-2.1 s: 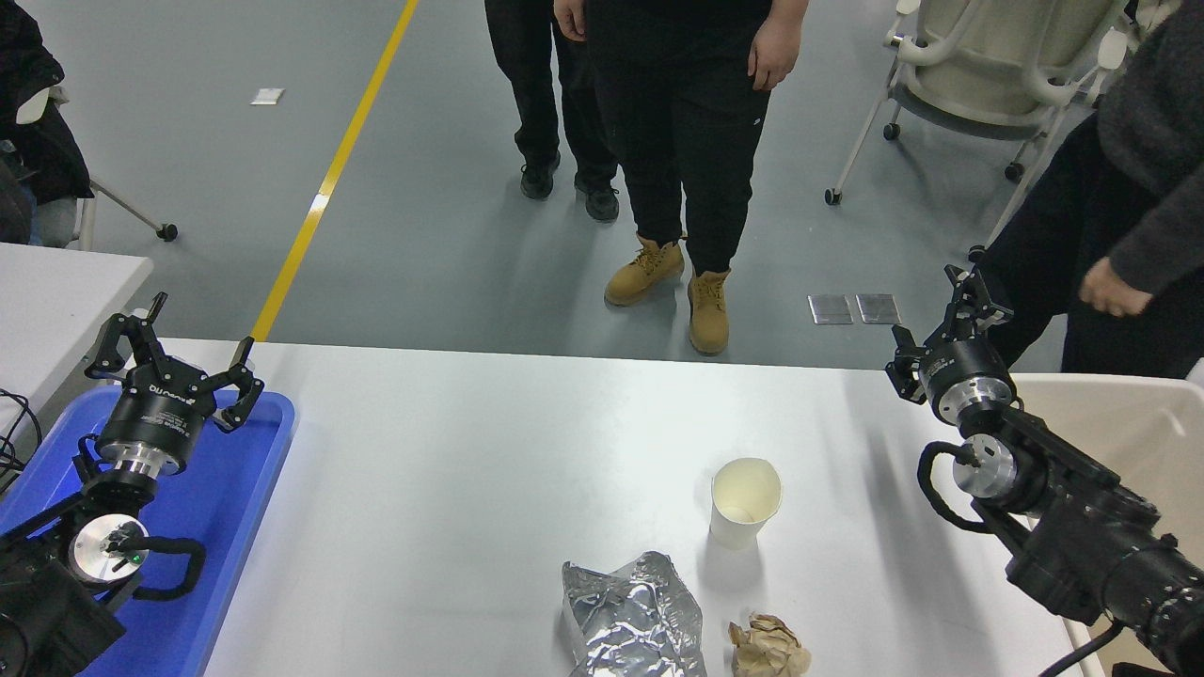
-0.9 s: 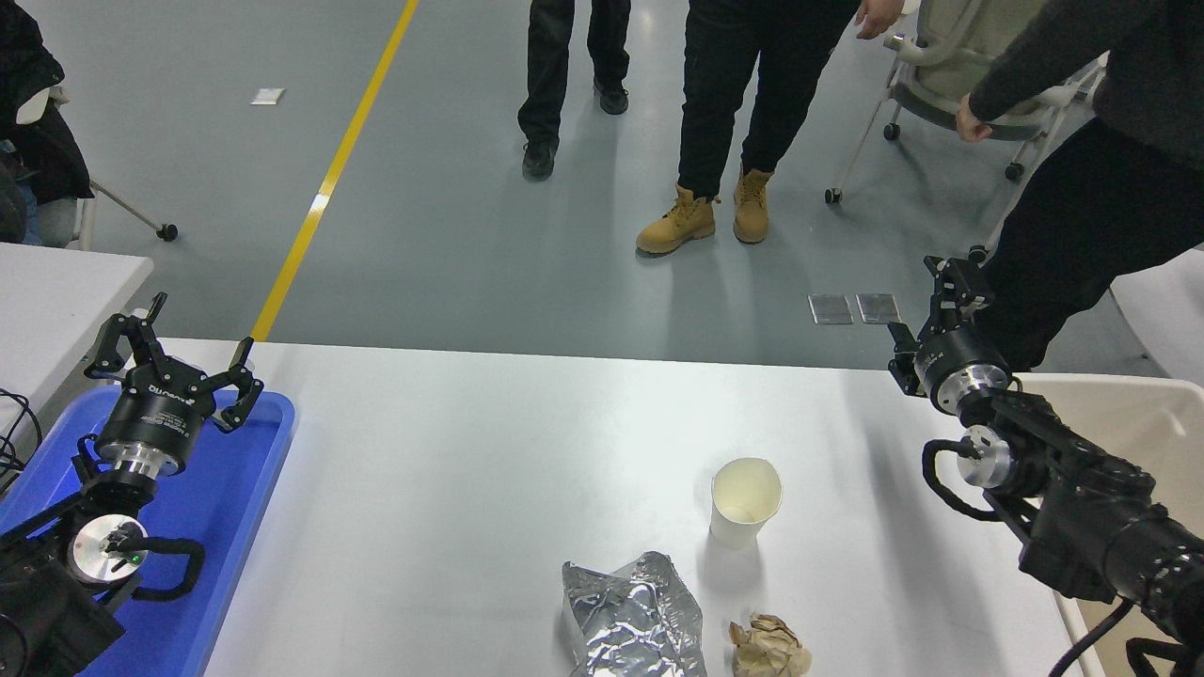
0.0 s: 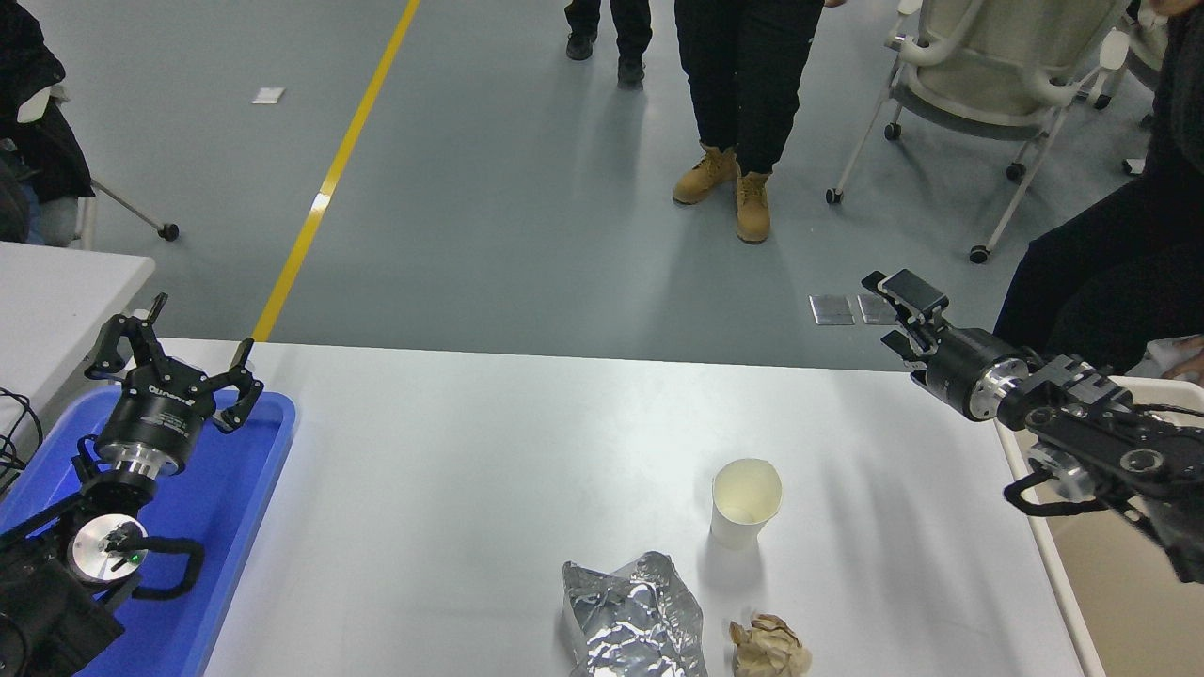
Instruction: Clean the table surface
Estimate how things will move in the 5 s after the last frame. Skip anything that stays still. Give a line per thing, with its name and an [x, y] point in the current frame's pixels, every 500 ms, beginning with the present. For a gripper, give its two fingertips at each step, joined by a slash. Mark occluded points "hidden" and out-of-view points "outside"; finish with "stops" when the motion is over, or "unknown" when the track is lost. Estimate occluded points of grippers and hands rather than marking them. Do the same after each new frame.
white paper cup: [743, 502] [743, 502] [743, 502] [743, 502] [743, 502] [748, 506] [754, 482] [818, 381] [880, 279] [983, 237] [1114, 261]
robot's right gripper: [861, 279]/[881, 331] [790, 406]/[839, 411] [759, 464]/[818, 455] [740, 479]/[803, 472] [731, 502]/[795, 495] [759, 503]/[759, 503] [760, 482]/[760, 482] [820, 386]/[820, 386] [887, 267]/[887, 267] [984, 218]/[984, 218] [1147, 252]/[1147, 252]

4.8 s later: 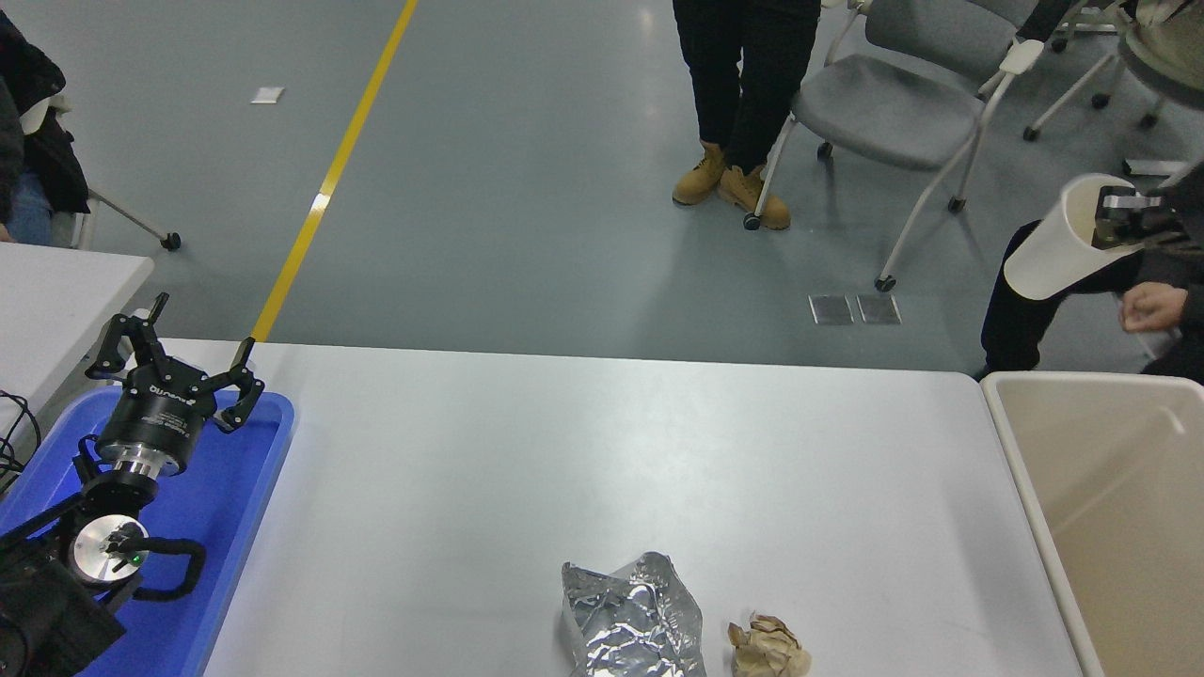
white paper cup: [1070, 235] [1186, 304] [1175, 388] [1156, 446] [1076, 521] hidden hidden hidden hidden hidden hidden
robot's right gripper: [1086, 234]/[1086, 234] outside [1198, 398]/[1198, 398] [1180, 457]/[1180, 457] [1157, 451]/[1202, 522] [1143, 454]/[1185, 526] [1096, 384]/[1113, 457] [973, 322]/[950, 392] [870, 304]/[830, 366] [850, 303]/[813, 365] [823, 324]/[830, 386]

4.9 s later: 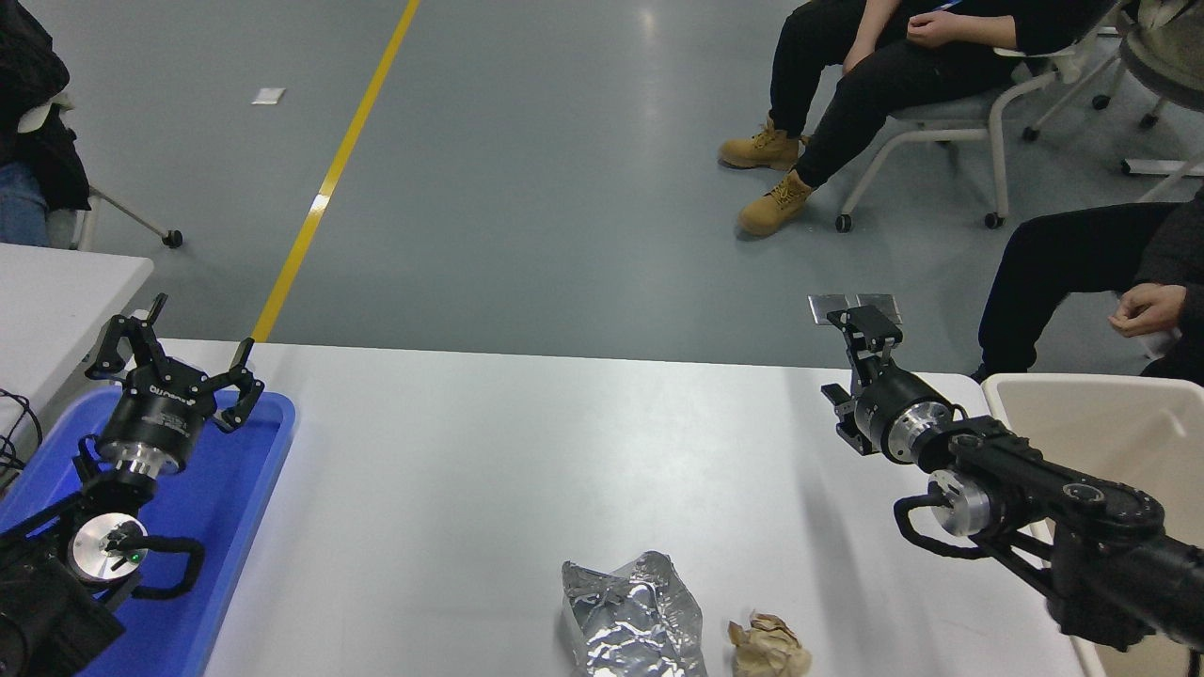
crumpled aluminum foil tray: [634, 622] [634, 622] [634, 622] [634, 622] [634, 622] [634, 622] [634, 622] [629, 624] [622, 626] [637, 619] [754, 568]
robot's right gripper: [832, 312]/[827, 378] [807, 403]/[850, 438] [794, 493]/[846, 509] [741, 540]/[795, 543] [693, 572]/[747, 562] [675, 616]/[728, 602] [651, 641]/[697, 628] [648, 647]/[664, 642] [662, 640]/[662, 640] [683, 630]/[683, 630] [800, 545]/[800, 545]

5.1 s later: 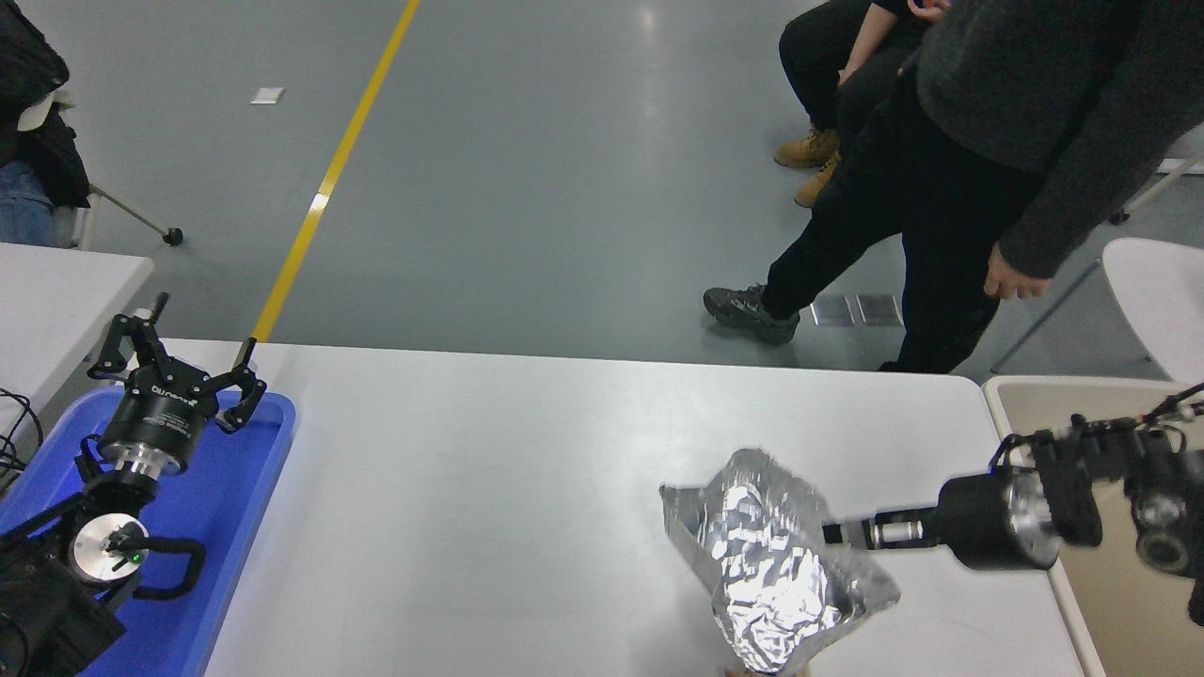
crumpled aluminum foil tray: [773, 560] [901, 449] [978, 370] [1054, 288] [1140, 268] [1170, 313] [1160, 381] [1125, 450] [1061, 517] hidden hidden
robot's right gripper: [827, 520]/[827, 520] [941, 425]/[941, 425] [1030, 345]/[1030, 345] [1118, 276]/[1118, 276] [1200, 272]/[1200, 272] outside outside outside [1183, 436]/outside [1195, 389]/outside [1056, 298]/[1059, 368]

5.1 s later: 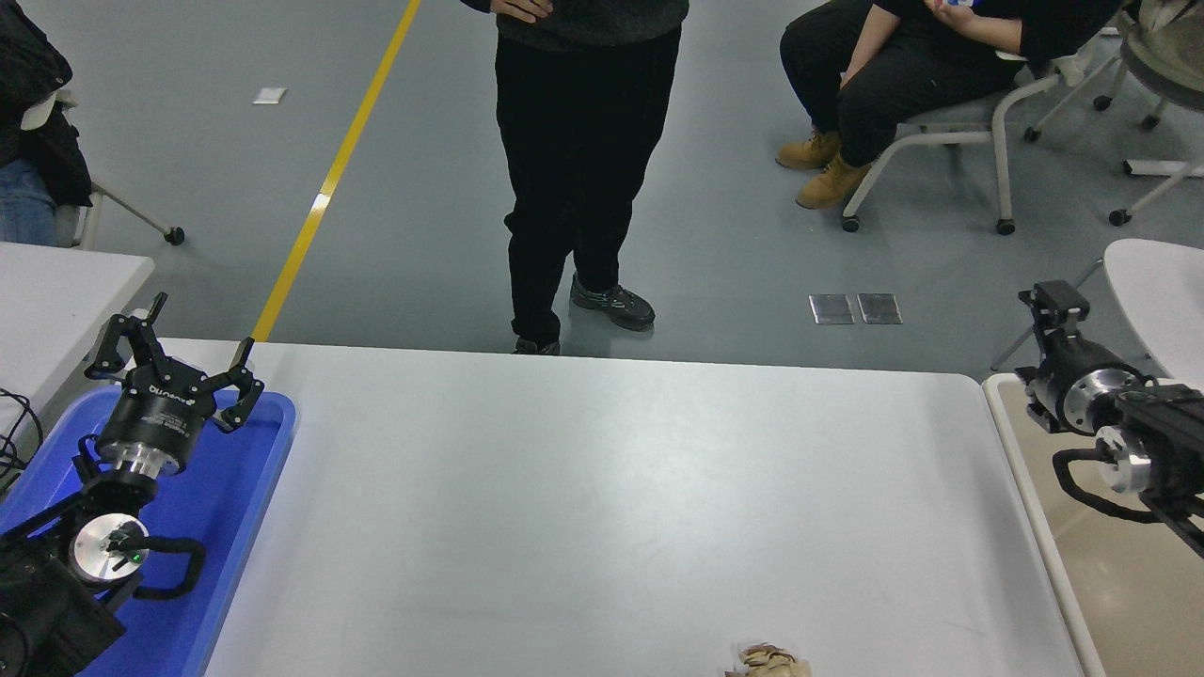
robot's right gripper: [1027, 290]/[1022, 360] [907, 292]/[875, 357] [847, 303]/[804, 362] [853, 283]/[809, 344] [879, 247]/[861, 318] [860, 375]/[899, 414] [841, 566]/[895, 565] outside/[844, 655] outside/[783, 654] outside/[775, 664] outside/[776, 672]

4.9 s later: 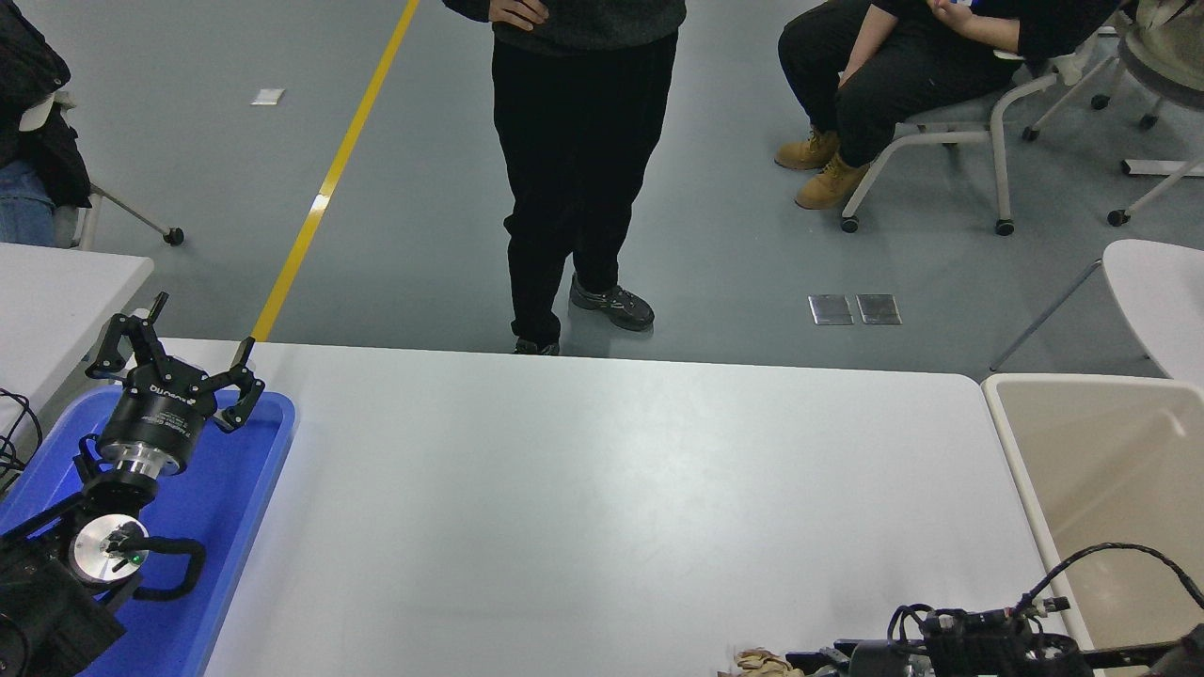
crumpled brown paper: [762, 671] [764, 671] [771, 667] [852, 651] [957, 594] [1087, 477] [1156, 386] [1200, 305] hidden hidden hidden
robot's right gripper: outside/[777, 672] outside outside outside [936, 596]/[936, 596] [1057, 472]/[1057, 472] [1126, 391]/[1126, 391] outside outside outside outside

